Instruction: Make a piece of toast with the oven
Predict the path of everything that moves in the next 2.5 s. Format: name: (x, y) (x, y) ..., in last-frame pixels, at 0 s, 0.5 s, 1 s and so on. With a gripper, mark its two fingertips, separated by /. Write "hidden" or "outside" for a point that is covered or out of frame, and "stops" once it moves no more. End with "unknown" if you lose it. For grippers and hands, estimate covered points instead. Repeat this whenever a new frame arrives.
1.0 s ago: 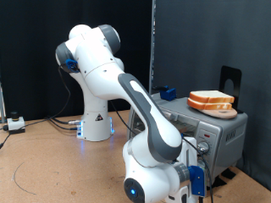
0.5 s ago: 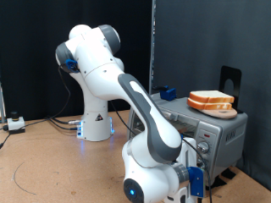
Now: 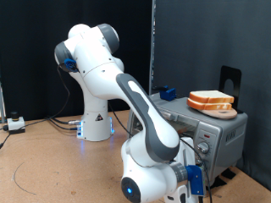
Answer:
gripper: (200, 169)/(200, 166) (200, 168)/(199, 164) (200, 167)/(199, 164) (200, 167)/(199, 164) (200, 167)/(199, 164) (201, 174)/(197, 160)

